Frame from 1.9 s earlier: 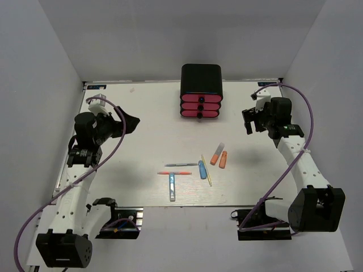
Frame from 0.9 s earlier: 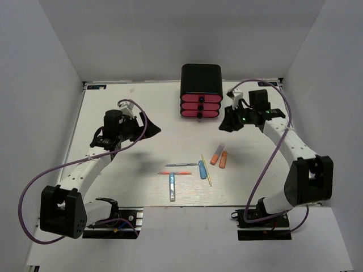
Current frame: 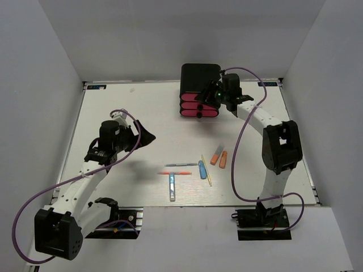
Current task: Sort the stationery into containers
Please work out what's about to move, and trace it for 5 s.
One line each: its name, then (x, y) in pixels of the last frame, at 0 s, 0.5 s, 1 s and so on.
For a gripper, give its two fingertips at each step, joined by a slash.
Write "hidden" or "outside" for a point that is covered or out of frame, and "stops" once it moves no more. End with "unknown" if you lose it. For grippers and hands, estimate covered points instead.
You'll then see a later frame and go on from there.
first pink drawer: (201, 97) (200, 97) (202, 104) (203, 105) (203, 106) (203, 106) (203, 106) (204, 108) stops
thin grey-blue pen: (181, 165) (181, 165) (181, 165) (181, 165) (181, 165) (181, 165) (181, 163) (180, 154) hidden hidden hidden
robot's left gripper: (141, 142)/(155, 137) (142, 142)/(155, 137) (149, 141)/(160, 138) (156, 142)/(162, 141) (171, 153)/(178, 156) (179, 158)/(187, 167) (184, 163)/(185, 165) (181, 152)/(181, 152) (193, 107)/(193, 108) (207, 104)/(208, 104) (203, 100)/(209, 108)
robot's right gripper: (195, 98)/(202, 102) (198, 98)/(202, 101) (200, 115)/(211, 121) (199, 125)/(211, 127) (205, 146)/(214, 138) (211, 154)/(213, 151) (212, 156)/(214, 152) (216, 156)/(218, 152) (216, 160)/(218, 156) (217, 162)/(220, 156) (217, 165)/(221, 154)

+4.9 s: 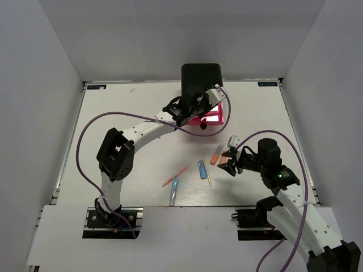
thin yellow pen: (208, 171) (208, 171) (208, 171) (207, 170) (208, 169) (209, 168) (205, 144) (200, 106) (202, 114) (202, 118) (202, 118)
robot's left gripper: (205, 101)/(209, 107) (195, 92)/(207, 105) (159, 132)/(176, 139) (153, 150)/(170, 153) (152, 152)/(171, 155) (153, 154)/(171, 157) (160, 162)/(176, 167) (165, 165)/(179, 171) (167, 168)/(180, 174) (172, 170)/(180, 174) (178, 168)/(179, 169)
robot's right gripper: (217, 164)/(221, 155) (218, 166)/(219, 161) (213, 175)/(215, 169) (207, 172)/(211, 164) (205, 173)/(211, 165) (206, 166)/(207, 165) (196, 152)/(196, 152) (197, 106)/(197, 106) (202, 111)/(205, 104) (208, 106)/(218, 91) (214, 122)/(222, 111)

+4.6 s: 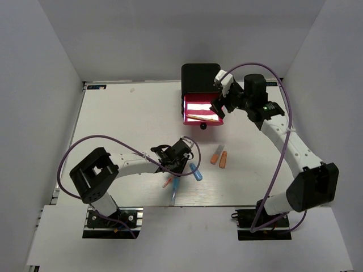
thin orange pen: (174, 176) hidden hidden hidden (198, 114) (201, 117) (200, 116) (199, 115) (199, 113) stops
thin yellow pen: (202, 118) (202, 118) (202, 118) (202, 118) (202, 118) (202, 118) (201, 117) (201, 116) (200, 113) stops
robot's left gripper: (176, 169)/(181, 172) (178, 166)/(178, 166) (190, 130)/(190, 131) (202, 104)/(202, 104) (204, 99)/(206, 101) (196, 89)/(208, 100) (156, 116)/(174, 122) (144, 133)/(162, 136) (141, 138)/(159, 140) stops
robot's right gripper: (210, 107)/(220, 92) (218, 121)/(221, 117) (223, 132)/(223, 132) (226, 138)/(226, 138) (225, 147)/(228, 142) (217, 150)/(221, 143) (204, 137)/(211, 135) (202, 132)/(209, 131) (200, 123)/(206, 123) (200, 121)/(206, 121) (201, 119)/(205, 120)

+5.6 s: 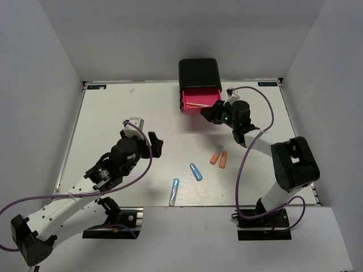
first pink drawer: (201, 100) (201, 96) (200, 92) stops
thin orange pen: (200, 105) (199, 94) hidden hidden hidden hidden hidden hidden hidden hidden hidden
thin yellow pen: (201, 105) (201, 94) hidden hidden hidden hidden hidden hidden hidden hidden hidden
robot's left gripper: (144, 139)/(162, 141) (144, 139)/(162, 141) (144, 139)/(161, 141) (145, 139)/(162, 141) (150, 138)/(168, 140) (150, 138)/(168, 140) (149, 140)/(167, 142) (150, 141)/(168, 143) (150, 141)/(168, 143) (154, 142)/(172, 144) (158, 150)/(170, 150)
robot's right gripper: (202, 112)/(206, 112) (200, 101)/(204, 101) (198, 93)/(202, 94) (197, 96)/(203, 97) (200, 106)/(207, 103) (200, 110)/(206, 111) (198, 104)/(204, 107) (195, 100)/(201, 103) (196, 102)/(200, 103) (198, 112)/(206, 114) (201, 124)/(207, 123)

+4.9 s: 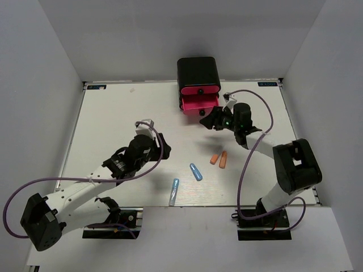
short blue cutter: (196, 172) (196, 172) (196, 172) (196, 172) (194, 168) (193, 126) (193, 99) (194, 95) (195, 99) (195, 104) (196, 105)
robot's left gripper: (157, 148)/(170, 148) (171, 159)/(184, 159) (186, 166)/(199, 165) (191, 172)/(203, 170) (192, 171)/(197, 170) (193, 123)/(199, 122) (192, 95)/(196, 92) (192, 92)/(195, 88) (190, 95)/(195, 89) (187, 101)/(195, 95) (158, 133)/(170, 126)
robot's right gripper: (200, 121)/(207, 121) (209, 140)/(216, 136) (220, 145)/(228, 141) (224, 146)/(233, 143) (225, 148)/(235, 145) (225, 149)/(235, 146) (225, 150)/(235, 147) (225, 151)/(235, 148) (225, 150)/(235, 147) (225, 157)/(233, 155) (221, 158)/(230, 156)

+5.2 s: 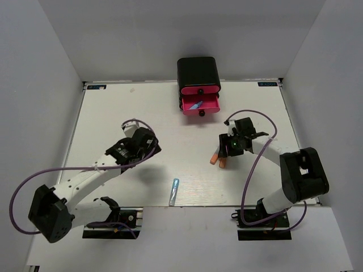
short orange cutter: (223, 160) (223, 160) (224, 163) (216, 142) (204, 115) (199, 102) (206, 106) (209, 108) stops
robot's left gripper: (145, 153)/(158, 146) (139, 159)/(151, 151) (139, 159)/(151, 152) (142, 160)/(154, 153) (145, 161)/(157, 155) stops
robot's right gripper: (219, 156)/(228, 154) (219, 156)/(227, 154) (220, 159)/(225, 157) (217, 144)/(220, 142) (198, 110)/(199, 106) (192, 99)/(193, 95) (196, 100)/(204, 84) (208, 122)/(211, 121) (201, 121)/(207, 122) (200, 114)/(206, 116) (200, 113)/(204, 114)

